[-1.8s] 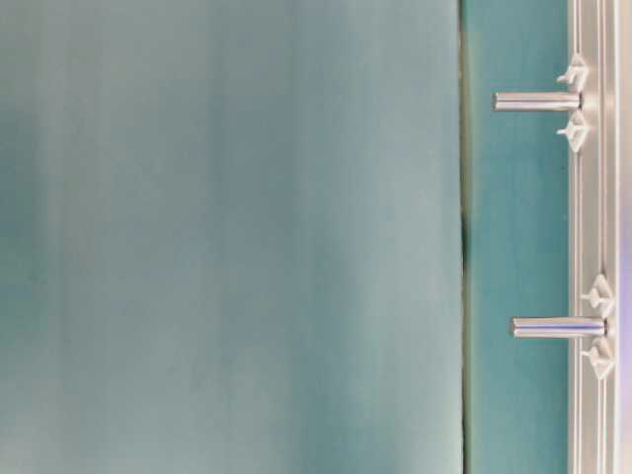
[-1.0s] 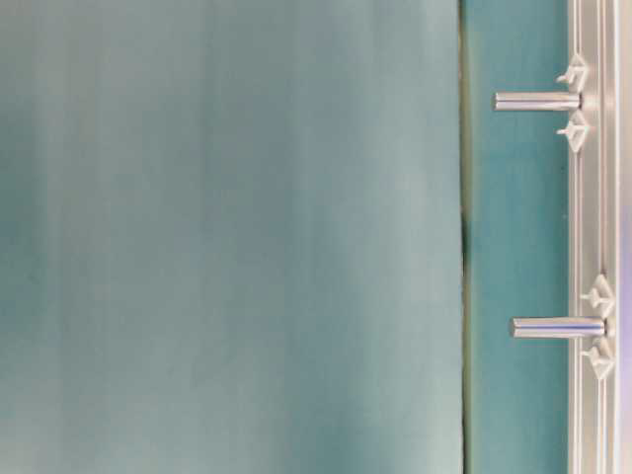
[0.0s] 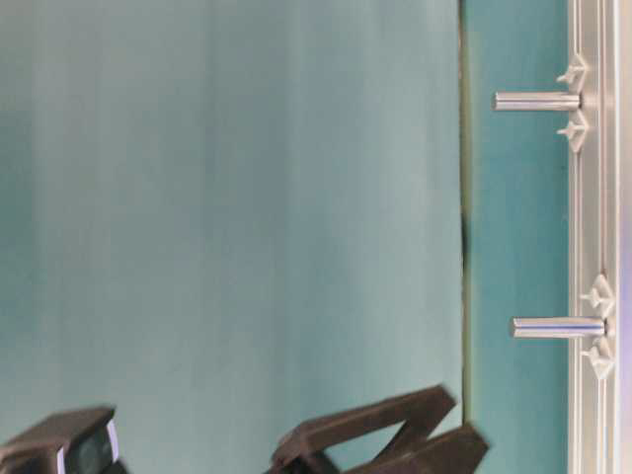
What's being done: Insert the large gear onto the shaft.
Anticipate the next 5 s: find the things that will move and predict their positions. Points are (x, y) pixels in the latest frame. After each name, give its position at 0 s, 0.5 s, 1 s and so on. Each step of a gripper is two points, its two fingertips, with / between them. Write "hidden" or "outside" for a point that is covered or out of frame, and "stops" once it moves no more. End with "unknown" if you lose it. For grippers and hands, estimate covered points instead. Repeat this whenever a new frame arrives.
black robot gripper: (449, 394)/(481, 435) (544, 372)/(573, 406) (603, 358)/(630, 388) outside outside outside outside outside outside outside outside

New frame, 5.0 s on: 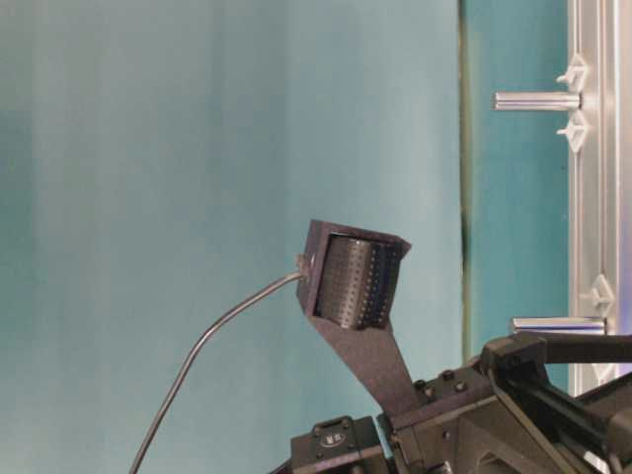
large blue gear: hidden hidden hidden hidden (535, 265) (439, 163) (471, 118) (486, 109) (501, 101) stops
black robot gripper: outside outside outside outside (518, 265)/(539, 300) (415, 163)/(435, 175) (448, 119)/(469, 123) (462, 107)/(482, 108) (476, 96)/(496, 93) (478, 93)/(495, 89) (478, 93)/(493, 87)

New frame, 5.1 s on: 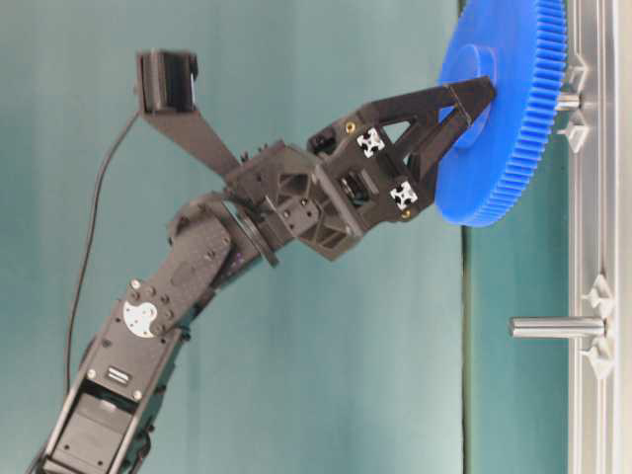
large blue gear: (501, 100) (499, 103) (497, 101) (497, 101) (497, 101) (497, 102) (497, 101) (498, 101) (543, 102) (563, 102) (565, 102)
black robot gripper: (478, 93)/(493, 87) (478, 99)/(495, 96) (479, 103)/(497, 103) (478, 103)/(496, 103) (478, 101)/(493, 99) (478, 102)/(493, 100) (478, 94)/(493, 87) (478, 90)/(493, 81) (443, 86)/(455, 80) (428, 85)/(437, 80) (404, 135)/(415, 135)

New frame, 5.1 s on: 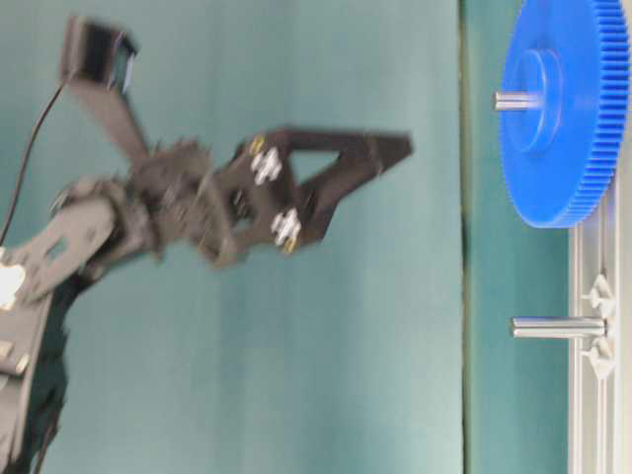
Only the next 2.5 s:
black robot gripper: (400, 144)/(411, 144) (339, 212)/(347, 214) (313, 275)/(320, 285) (296, 337)/(303, 358) (283, 390)/(289, 419) (283, 406)/(289, 441)

